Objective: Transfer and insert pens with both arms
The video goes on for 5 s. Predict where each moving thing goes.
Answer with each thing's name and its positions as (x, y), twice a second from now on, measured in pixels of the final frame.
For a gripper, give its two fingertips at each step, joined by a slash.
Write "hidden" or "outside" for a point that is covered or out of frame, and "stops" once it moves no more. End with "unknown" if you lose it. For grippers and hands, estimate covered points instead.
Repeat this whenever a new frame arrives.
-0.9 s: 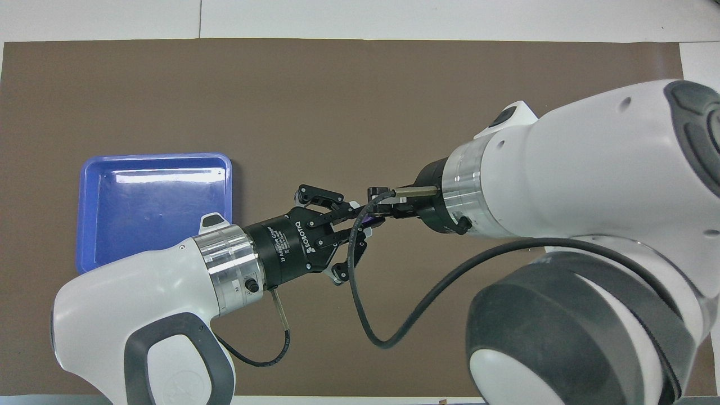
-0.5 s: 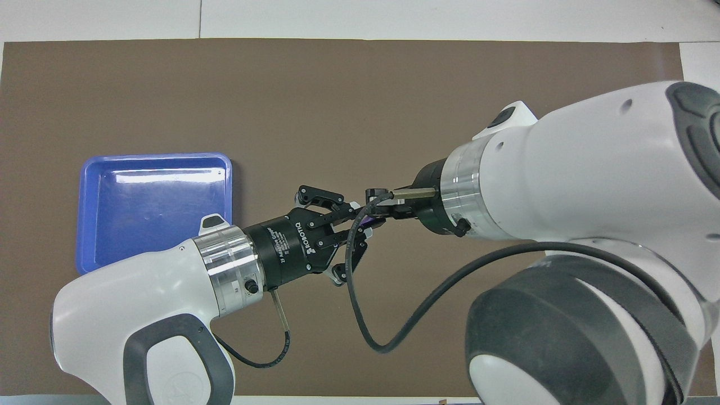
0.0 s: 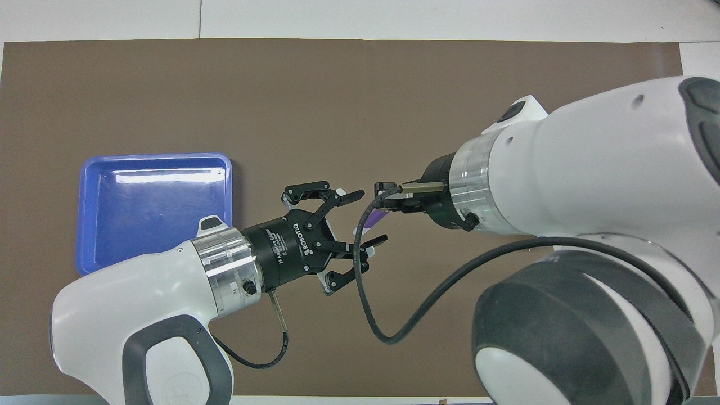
purple pen: (377, 217) (443, 194) (533, 212) (569, 218) (571, 216) (566, 213) (556, 210) stops
robot's left gripper: (361, 193)/(383, 235) (314, 174)/(342, 228) (262, 189)/(270, 245) (216, 175)/(210, 230) (165, 178)/(137, 224) (101, 181)/(42, 203) (84, 215)/(20, 218) (78, 187)/(15, 191) stops
robot's right gripper: (400, 202)/(389, 202) (468, 177)/(457, 178) (561, 190)/(551, 193) (587, 206)/(578, 210) (586, 205)/(577, 208) (583, 200)/(575, 203) (595, 195)/(562, 206) (631, 169)/(581, 184) (676, 162)/(617, 173) (666, 158)/(604, 168) (650, 166)/(587, 173)

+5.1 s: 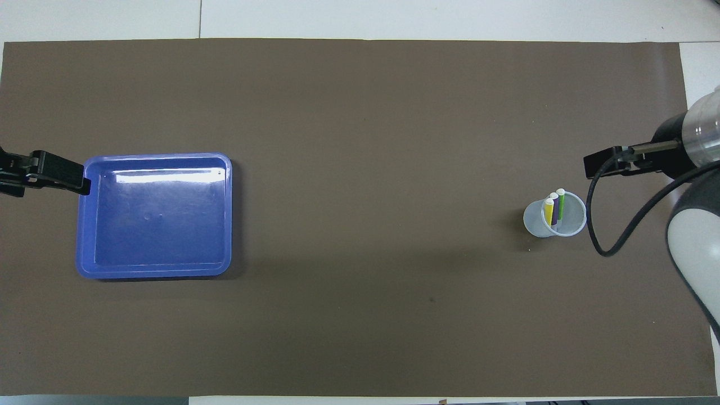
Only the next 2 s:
robot's right gripper: (654, 166)/(591, 172) (670, 169)/(604, 172) (671, 175)/(605, 179) (669, 179)/(604, 182) (676, 180)/(611, 181)

